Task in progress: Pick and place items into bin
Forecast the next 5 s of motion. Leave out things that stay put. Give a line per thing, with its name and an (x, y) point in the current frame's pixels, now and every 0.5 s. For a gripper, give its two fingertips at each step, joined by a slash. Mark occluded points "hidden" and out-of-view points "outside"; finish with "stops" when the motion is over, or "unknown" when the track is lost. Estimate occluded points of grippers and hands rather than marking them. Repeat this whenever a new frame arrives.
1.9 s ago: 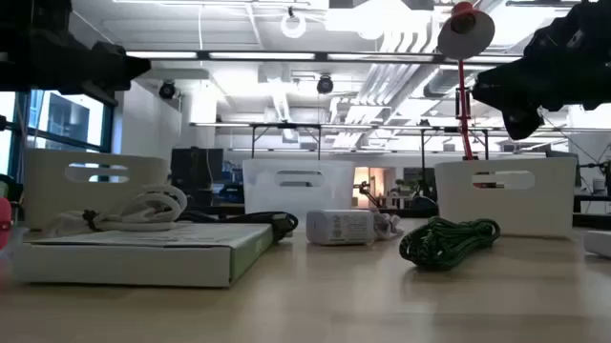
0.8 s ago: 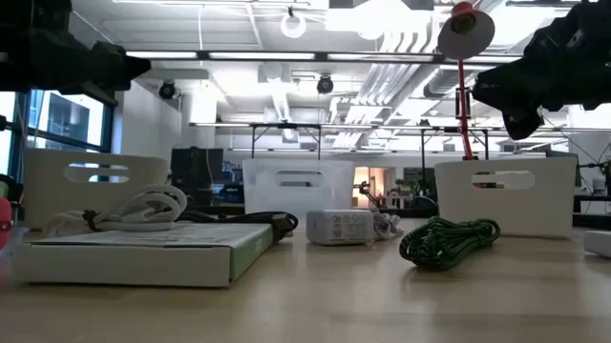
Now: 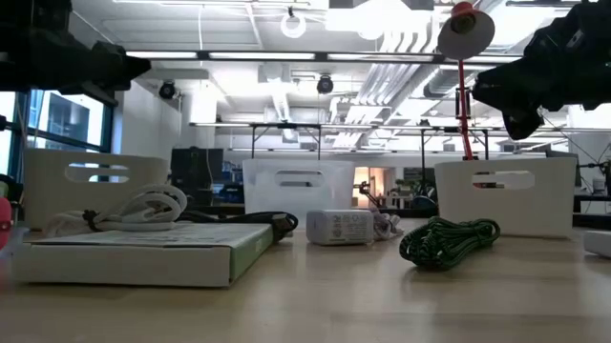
white cable bundle with black tie: (116, 212) (116, 212) (116, 212) (116, 212) (116, 212) (116, 212) (116, 212) (116, 212) (116, 212) (116, 212) (126, 157)
robot's left gripper: (148, 51)/(120, 47) (148, 49)/(121, 43) (150, 29)/(125, 14) outside outside (197, 19)/(124, 6) (172, 117)/(99, 107) (149, 166)/(83, 167) (138, 208)/(70, 221) (107, 229)/(68, 237) (96, 220)/(79, 224)
robot's right gripper: (478, 84)/(471, 98) (472, 85)/(468, 97) (482, 46)/(473, 58) outside/(497, 5) outside outside/(466, 8) (485, 7)/(467, 21) (476, 27)/(461, 40) stops

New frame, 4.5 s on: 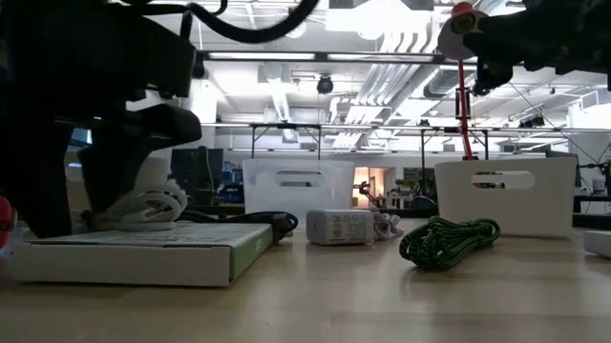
white cable bundle with black tie: (116, 212) (126, 157) (135, 102) (135, 87) (121, 132) (107, 177) hidden hidden hidden hidden hidden
robot's left gripper: (107, 229)/(68, 237) (96, 220)/(79, 224) (127, 112)/(122, 113) (128, 86)/(125, 88) (100, 140)/(94, 143) (116, 135)/(103, 140) (127, 129)/(102, 138) (217, 59)/(195, 61) (231, 113)/(204, 116) (249, 166)/(220, 176) (251, 187)/(223, 196)
robot's right gripper: (474, 28)/(460, 40) (474, 31)/(460, 43) (475, 37)/(460, 49) (474, 48)/(460, 59) (469, 53)/(456, 64) (468, 51)/(456, 62) (468, 51)/(456, 62) (469, 53)/(457, 64) (471, 65)/(459, 77) (471, 63)/(459, 77) (472, 59)/(457, 72)

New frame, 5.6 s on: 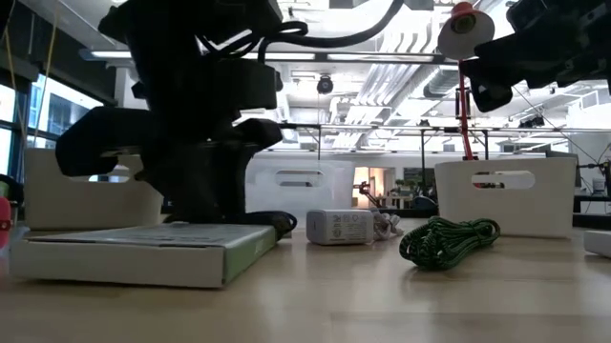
black cable bundle: (232, 225) (237, 215) (231, 148) (166, 90) (104, 112) (95, 125) hidden hidden hidden hidden hidden
green and white Acer box: (141, 254) (129, 257) stops
robot's left gripper: (241, 220)/(226, 226) (241, 210)/(237, 211) (226, 138)/(225, 138) (160, 78)/(158, 79) (96, 103)/(94, 104) (91, 119)/(86, 120) (113, 112)/(86, 121) (185, 65)/(165, 72) (242, 25)/(229, 27) (227, 59)/(213, 61) (190, 42)/(169, 44)
robot's right gripper: (472, 53)/(457, 67) (472, 53)/(457, 67) (473, 59)/(457, 72) (469, 67)/(455, 79) (466, 70)/(453, 83) (461, 70)/(450, 82) (462, 69)/(450, 82) (462, 67)/(450, 80) (495, 33)/(473, 52) (448, 87)/(427, 93) (492, 182)/(456, 184)

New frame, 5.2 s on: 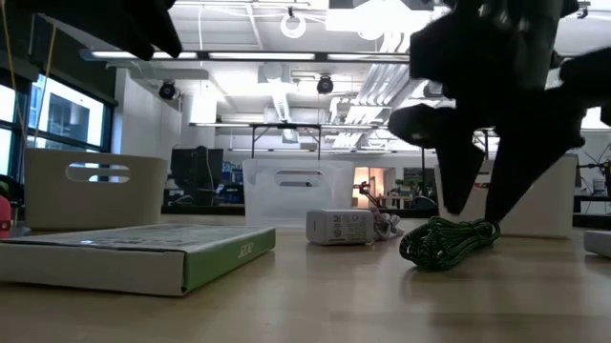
green braided cable bundle: (449, 242) (432, 233) (367, 175) (270, 84) (224, 113) (205, 153) (193, 191) (183, 222) stops
green and white Acer box: (129, 257) (129, 257) (129, 257) (129, 257) (129, 257) (129, 257) (129, 257) (129, 257) (129, 257) (127, 253) (119, 240)
robot's left gripper: (177, 35)/(154, 37) (156, 29)/(130, 30) (145, 48)/(120, 50) (116, 61)/(89, 62) (107, 37)/(83, 36) (131, 73)/(97, 72) (154, 93)/(101, 92) (159, 83)/(108, 68) (170, 155)/(139, 162) (185, 183)/(156, 193) (187, 207)/(168, 217)
robot's right gripper: (487, 221)/(453, 217) (472, 248)/(453, 243) (419, 205)/(416, 205) (297, 109)/(296, 110) (244, 145)/(245, 145) (221, 173)/(222, 173) (217, 179)/(218, 178) (239, 181)/(241, 178) (278, 142)/(269, 141) (298, 112)/(282, 113) (324, 111)/(302, 111)

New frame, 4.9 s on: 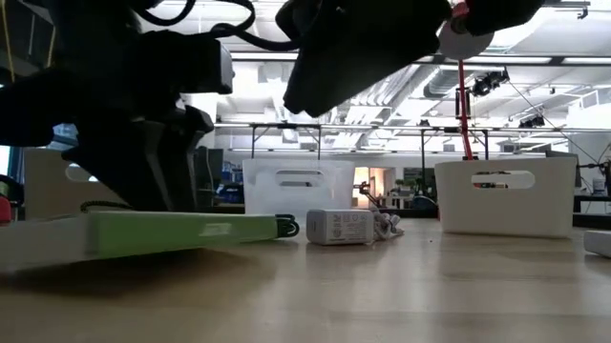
green braided cable bundle: (183, 222) (186, 222) (189, 223) (189, 211) (176, 151) (162, 91) (130, 97) (94, 119) (99, 130) (92, 181) (92, 181)
green and white Acer box: (119, 238) (116, 246) (113, 253) (110, 259) stops
robot's left gripper: (192, 205)/(172, 214) (188, 212)/(173, 220) (185, 226)/(176, 232) (191, 200)/(190, 200) (216, 114)/(215, 114) (158, 71)/(158, 71) (121, 91)/(121, 91) (87, 108)/(87, 108) (117, 112)/(108, 116) (129, 109)/(106, 118) (167, 60)/(147, 66)
robot's right gripper: (316, 108)/(296, 108) (337, 119)/(315, 119) (351, 127)/(327, 126) (423, 169)/(403, 160) (429, 68)/(411, 66) (456, 83)/(441, 86) (454, 93)/(436, 98) (449, 79)/(432, 86) (445, 73)/(429, 80) (445, 77)/(428, 83) (432, 146)/(410, 144)

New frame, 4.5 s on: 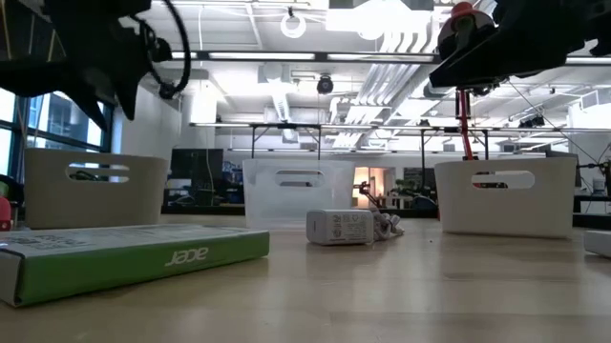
light grey USB cable bundle: (381, 226) (380, 225) (380, 225) (379, 225) (393, 226) (408, 228) (420, 229) (423, 229) (429, 230) (430, 231) (412, 203)
robot's left gripper: (129, 109)/(106, 118) (167, 60)/(147, 66) (148, 19)/(129, 19) (134, 4)/(114, 3) (135, 3)/(115, 3) (138, 2)/(119, 2) stops
robot's right gripper: (445, 77)/(428, 83) (432, 146)/(410, 144) (389, 205)/(372, 196) (381, 226)/(370, 219) (395, 231)/(393, 230) (415, 237)/(411, 235) (417, 238)/(409, 236) (417, 238)/(413, 237) (426, 240)/(412, 237) (421, 239)/(417, 238) (425, 238)/(421, 238)

